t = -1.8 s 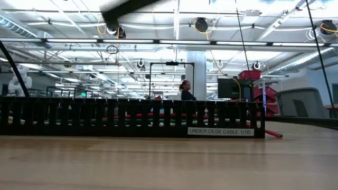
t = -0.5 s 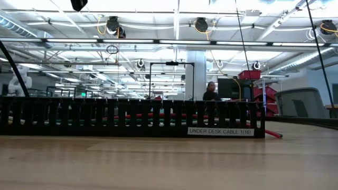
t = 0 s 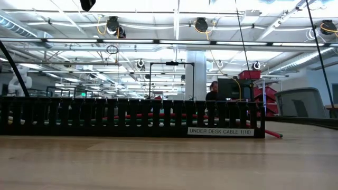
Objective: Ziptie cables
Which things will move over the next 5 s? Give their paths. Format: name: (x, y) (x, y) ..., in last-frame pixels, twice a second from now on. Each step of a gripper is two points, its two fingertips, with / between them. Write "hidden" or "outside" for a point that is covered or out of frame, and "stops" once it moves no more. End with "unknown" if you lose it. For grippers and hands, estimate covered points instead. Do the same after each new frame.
long black duct cover: hidden hidden (119, 0) (143, 1) (154, 12) (163, 31) (183, 51) (203, 71) (204, 75) (212, 71) (219, 67)
robot's left gripper: outside outside outside (120, 7)/(121, 7) (121, 8)/(121, 8) (122, 37)/(122, 37) (138, 40)/(138, 40) (146, 42)/(146, 42) (146, 40)/(146, 40) (150, 36)/(150, 36) (155, 31)/(155, 31)
robot's right gripper: outside outside outside outside outside outside (219, 12)/(217, 22) (195, 32)/(194, 41) (187, 51)/(185, 55) (187, 47)/(185, 58) (187, 43)/(184, 57)

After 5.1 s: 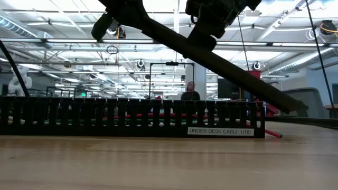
long black duct cover: (221, 66) (221, 67) (226, 62) (235, 73) (240, 71) (241, 70) (242, 70) (248, 74) (262, 79) (275, 67) (265, 58)
robot's left gripper: (155, 31)/(155, 31) (155, 31)/(155, 31) (159, 27)/(159, 27) (163, 37)/(163, 37) (164, 35)/(164, 35) (165, 34)/(165, 34) (165, 34)/(165, 34) (169, 14)/(168, 16) (164, 16)/(163, 18) (107, 17)/(107, 17) (99, 21)/(99, 21)
robot's right gripper: (187, 44)/(185, 57) (190, 45)/(187, 56) (196, 49)/(193, 61) (205, 49)/(200, 63) (206, 47)/(200, 62) (206, 45)/(201, 61) (207, 48)/(202, 61) (210, 48)/(204, 60) (227, 61)/(220, 71) (261, 56)/(250, 69) (249, 58)/(238, 70)

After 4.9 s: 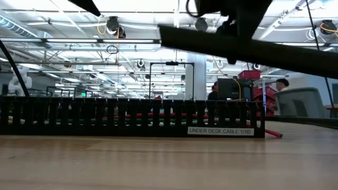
long black duct cover: (267, 54) (256, 73) (243, 78) (240, 94) (232, 97) (242, 92) (251, 88) (256, 97) (258, 103) stops
black slotted cable duct: (127, 118) (127, 118) (127, 118) (127, 118) (117, 117) (119, 117) (120, 117) (122, 117) (121, 117) stops
bundle of coloured cables: (140, 120) (140, 120) (140, 120) (140, 120) (129, 119) (130, 119) (132, 119) (133, 119) (133, 119) stops
black zip tie: (16, 71) (16, 71) (16, 71) (16, 71) (5, 73) (9, 72) (14, 71) (15, 71) (12, 71) (8, 72) (8, 72)
robot's left gripper: (100, 16)/(101, 16) (90, 30)/(90, 30) (93, 31)/(93, 31) (93, 31)/(93, 31) (93, 31)/(93, 32) (92, 34)/(92, 34) (81, 68)/(81, 68) (78, 74)/(77, 74) (83, 71)/(83, 71) (121, 69)/(122, 69) (130, 66)/(130, 66)
robot's right gripper: (244, 47)/(236, 61) (231, 73)/(221, 81) (218, 74)/(209, 83) (215, 93)/(206, 99) (203, 94)/(196, 99) (219, 86)/(208, 91) (219, 87)/(208, 92) (222, 101)/(211, 104) (223, 106)/(213, 109) (219, 107)/(209, 110) (220, 107)/(210, 110)

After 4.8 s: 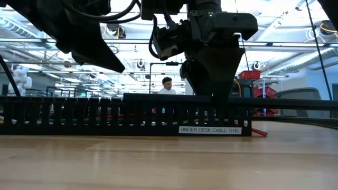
robot's left gripper: (123, 68)/(123, 68) (144, 79)/(144, 79) (145, 87)/(145, 87) (148, 96)/(148, 96) (145, 102)/(145, 102) (145, 103)/(145, 103) (151, 70)/(151, 70) (83, 35)/(83, 35) outside outside outside
robot's right gripper: (220, 107)/(210, 110) (220, 107)/(210, 110) (220, 107)/(210, 110) (223, 107)/(212, 110) (225, 109)/(210, 112) (232, 80)/(214, 90) (207, 44)/(201, 56) (227, 48)/(221, 54) (284, 67)/(284, 67) (272, 50)/(272, 50) (275, 19)/(275, 19)

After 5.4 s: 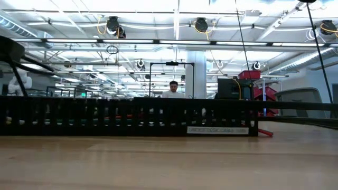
long black duct cover: (264, 105) (276, 105) (276, 105) (276, 105) (274, 105) (272, 105) (271, 105) (271, 105) (271, 105) (281, 106) (285, 106)
black slotted cable duct: (126, 117) (135, 117) (135, 117) (135, 117) (133, 117) (132, 117) (132, 117) (132, 117) (132, 117) (140, 118) (143, 118)
bundle of coloured cables: (137, 120) (146, 120) (146, 120) (146, 120) (145, 120) (144, 120) (143, 120) (143, 120) (143, 120) (152, 121) (155, 121)
black zip tie: (15, 71) (25, 64) (25, 64) (24, 65) (23, 65) (22, 66) (21, 66) (21, 66) (21, 66) (31, 63) (35, 61)
robot's right gripper: outside (299, 16)/(299, 16) (323, 74)/(323, 74) outside outside outside outside outside outside outside outside

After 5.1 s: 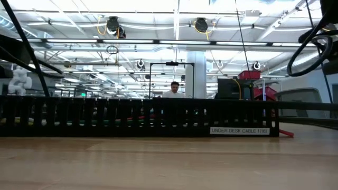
long black duct cover: (285, 106) (285, 106) (268, 105) (256, 105) (248, 103) (243, 99) (246, 99) (259, 104) stops
black slotted cable duct: (143, 118) (143, 118) (128, 118) (118, 118) (110, 117) (106, 115) (108, 115) (121, 118) stops
bundle of coloured cables: (155, 121) (155, 121) (141, 121) (132, 121) (125, 120) (121, 119) (125, 119) (137, 121) stops
black zip tie: (35, 61) (35, 61) (19, 67) (8, 72) (2, 79) hidden hidden (11, 71) stops
robot's left gripper: outside outside outside outside outside outside outside outside outside (52, 28)/(52, 27) (113, 18)/(114, 3)
robot's right gripper: outside outside outside outside outside outside outside outside outside outside (257, 10)/(263, 24)

